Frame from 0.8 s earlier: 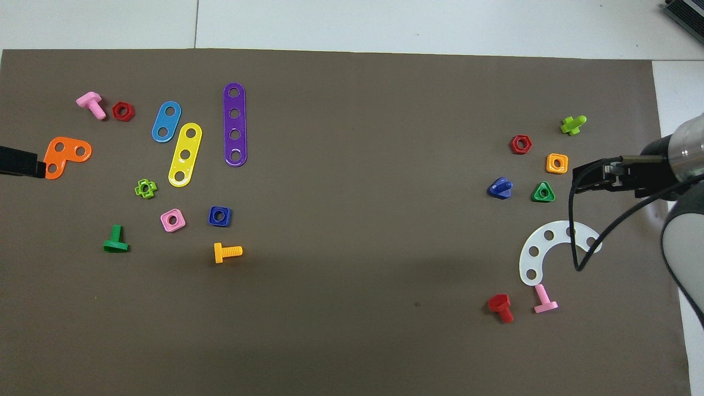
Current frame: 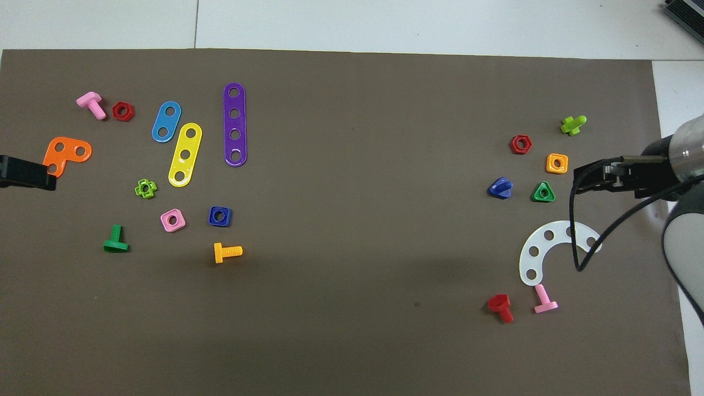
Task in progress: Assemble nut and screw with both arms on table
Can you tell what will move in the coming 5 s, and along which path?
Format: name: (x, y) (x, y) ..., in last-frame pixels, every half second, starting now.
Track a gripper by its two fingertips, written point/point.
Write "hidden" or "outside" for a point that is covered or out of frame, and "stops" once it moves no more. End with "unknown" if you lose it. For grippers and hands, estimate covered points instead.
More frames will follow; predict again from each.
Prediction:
blue square nut: (220, 217) (220, 217) (220, 217) (220, 217) (220, 217) (218, 216) (216, 213) (216, 206) (244, 187) (260, 169) (281, 159)
blue screw with triangular head: (500, 188) (500, 188) (500, 188) (500, 188) (500, 188) (500, 189) (498, 188) (492, 183) (393, 184) hidden hidden
robot's left gripper: (48, 182)/outside (162, 178)/(118, 176) (216, 200)/(178, 195) (235, 211)/(201, 205) (233, 215)/(203, 208) (231, 216)/(205, 210) (225, 215)/(208, 210) (231, 198)/(213, 197) (256, 175)/(237, 179) (265, 149)/(247, 154) (288, 151)/(269, 155)
robot's right gripper: (636, 191)/(577, 187) (619, 172)/(566, 168) (570, 156)/(527, 154) (537, 172)/(500, 172) (526, 178)/(494, 178) (520, 182)/(495, 182) (508, 185)/(496, 186) (476, 175)/(468, 174) (391, 183)/(384, 181) (356, 196)/(349, 193) (363, 201)/(338, 192)

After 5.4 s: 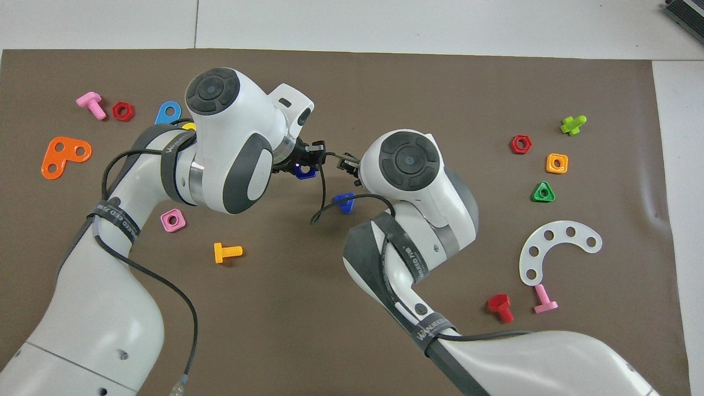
blue square nut: (305, 169) (340, 192) (345, 202) (343, 207) stops
robot's left gripper: (316, 166)/(297, 169) (352, 190)/(333, 193) (356, 199)/(337, 202) (351, 207)/(333, 209) (351, 206)/(332, 208) (357, 199)/(319, 204) (276, 164)/(232, 173) (149, 205)/(99, 208) (77, 214)/(16, 217) (61, 169)/outside (76, 179)/(14, 179)
robot's right gripper: (392, 187)/(354, 170) (489, 165)/(444, 146) (585, 160)/(534, 145) (617, 163)/(561, 153) (641, 168)/(584, 159) (628, 183)/(572, 176) (631, 185)/(575, 177) (644, 179)/(585, 170) (640, 188)/(581, 182) stops

